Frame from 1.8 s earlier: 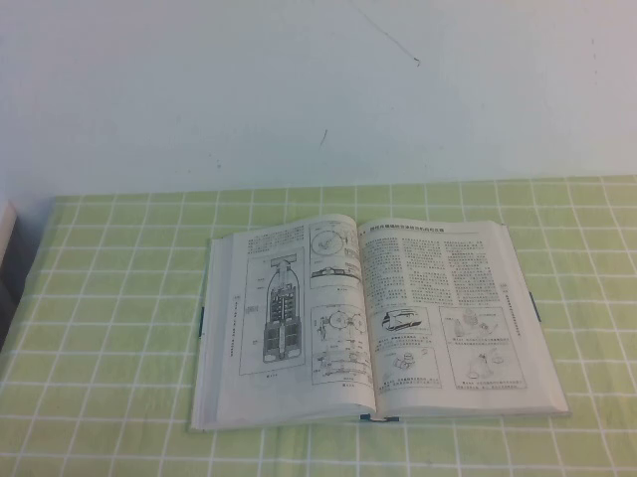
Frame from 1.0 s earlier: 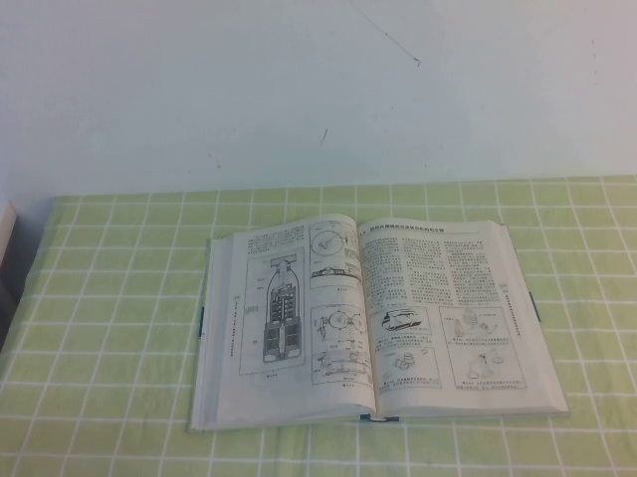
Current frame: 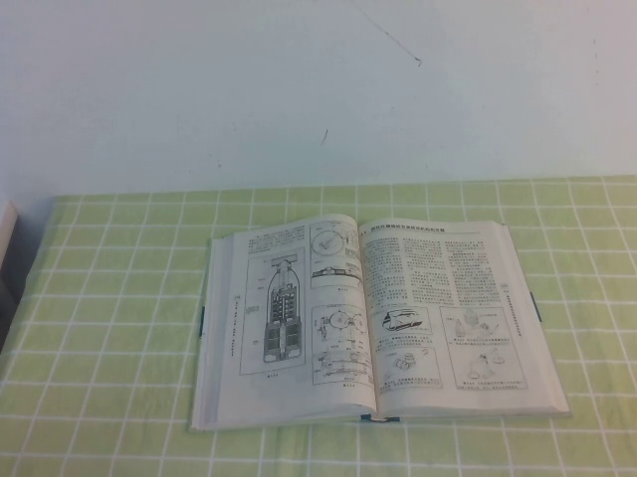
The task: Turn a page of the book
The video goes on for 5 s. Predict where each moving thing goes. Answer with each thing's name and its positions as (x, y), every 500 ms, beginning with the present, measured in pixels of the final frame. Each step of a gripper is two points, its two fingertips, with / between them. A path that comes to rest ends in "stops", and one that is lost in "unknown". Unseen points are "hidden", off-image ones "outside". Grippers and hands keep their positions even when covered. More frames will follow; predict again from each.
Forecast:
robot's left gripper: outside (17, 323)/(17, 323) (156, 266)/(156, 266) (297, 270)/(298, 270) (331, 323)/(331, 323) (326, 320)/(326, 320) (370, 268)/(370, 268) (356, 310)/(356, 310) stops
robot's right gripper: outside outside outside (632, 259)/outside (549, 244)/(568, 239) (522, 268)/(553, 261) (503, 255)/(533, 250) (501, 257)/(531, 252) (487, 272)/(515, 269) (483, 273)/(511, 271) (481, 278)/(510, 278)

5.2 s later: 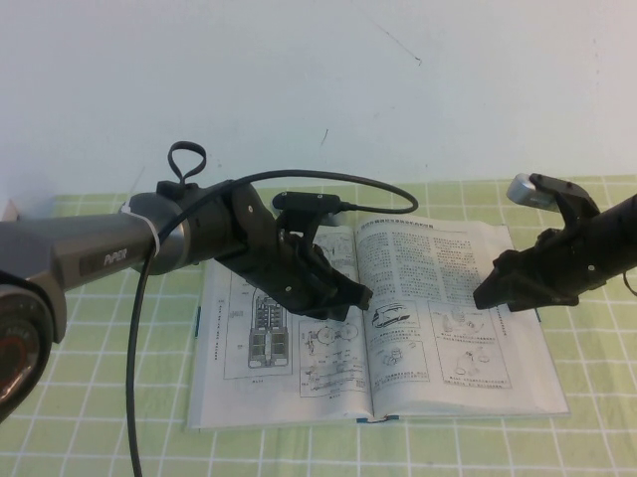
printed book page: (438, 309) (433, 307) (438, 308) (439, 309) (438, 309) (437, 309) (432, 307) (428, 304) (422, 301) (417, 299) (409, 296)
robot's left gripper: (356, 309)/(356, 309) (356, 309)/(356, 309) (356, 309)/(356, 309) (356, 310)/(356, 310) (358, 310)/(358, 310) (359, 310)/(359, 310) (359, 310)/(359, 310) (359, 311)/(359, 311) (359, 312)/(359, 312) (352, 301)/(352, 301) (352, 290)/(352, 290)
robot's right gripper: (477, 277)/(505, 279) (470, 275)/(497, 278) (462, 272)/(489, 278) (472, 281)/(500, 285) (491, 285)/(517, 287) (480, 290)/(506, 294) (473, 287)/(498, 293) (464, 287)/(488, 295) (455, 282)/(478, 293) (448, 278)/(470, 289) (441, 275)/(462, 286)

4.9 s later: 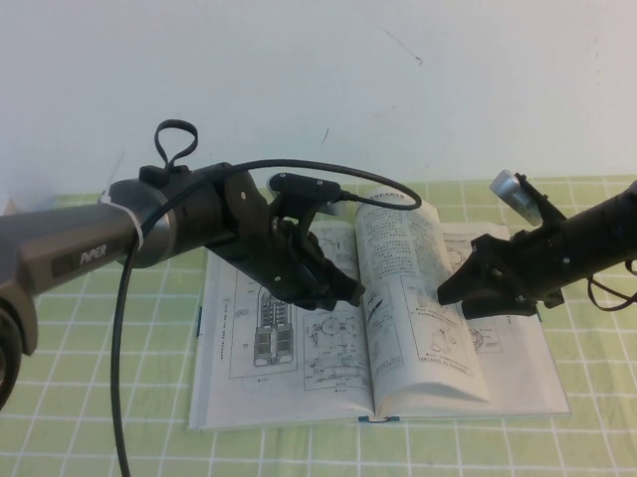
printed book page: (411, 296) (403, 294) (395, 293) (389, 291) (389, 291) (389, 291) (394, 291) (400, 290) (405, 290) stops
robot's left gripper: (352, 289)/(352, 289) (353, 283)/(353, 283) (360, 265)/(360, 265) (369, 249)/(369, 249) (439, 292)/(440, 292) (486, 375)/(486, 375) (473, 388)/(473, 388) (468, 386)/(469, 386) stops
robot's right gripper: (442, 275)/(462, 286) (439, 272)/(459, 283) (419, 283)/(437, 294) (407, 277)/(425, 289) (407, 276)/(424, 288) (406, 276)/(423, 287) (406, 277)/(423, 287) (416, 275)/(429, 284) (428, 278)/(431, 280) (462, 262)/(462, 262) (468, 268)/(468, 268)

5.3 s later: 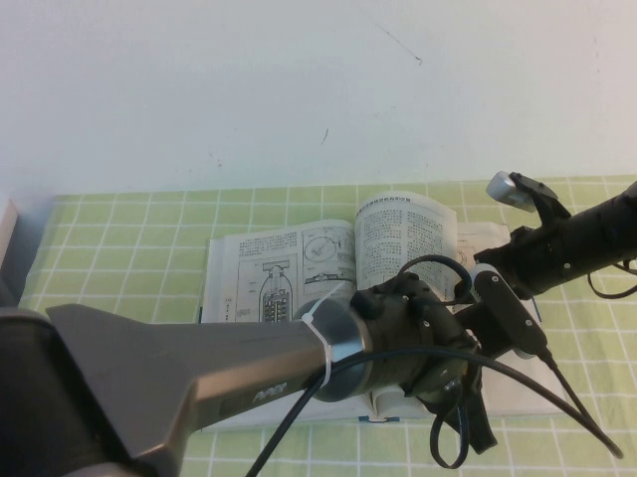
printed book page: (408, 292) (406, 292) (387, 291) (324, 293) (285, 312) (287, 315) stops
robot's left gripper: (468, 386)/(468, 386) (467, 387)/(467, 387) (425, 351)/(425, 352) (337, 318)/(337, 318) (228, 239)/(229, 239) (215, 185)/(215, 185) (306, 206)/(306, 206) (259, 231)/(259, 231) (93, 321)/(93, 321) (23, 393)/(23, 393) (24, 394)/(24, 394)
robot's right gripper: (459, 272)/(459, 272) (453, 277)/(453, 277) (452, 278)/(452, 278) (453, 280)/(453, 280) (453, 280)/(453, 280) (504, 278)/(504, 278) (508, 203)/(508, 203) (567, 109)/(567, 109) (633, 205)/(633, 205) outside outside

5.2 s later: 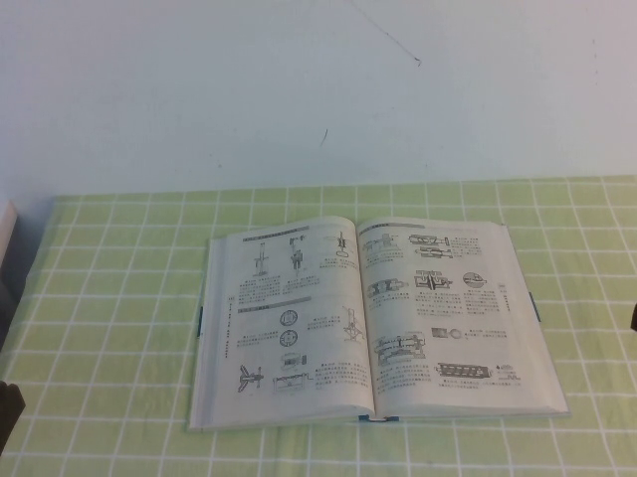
robot's left gripper: (24, 394)/(24, 394) (24, 394)/(24, 394) (24, 394)/(24, 394) (24, 394)/(24, 394) (24, 394)/(24, 394) (24, 394)/(24, 394) outside outside outside stops

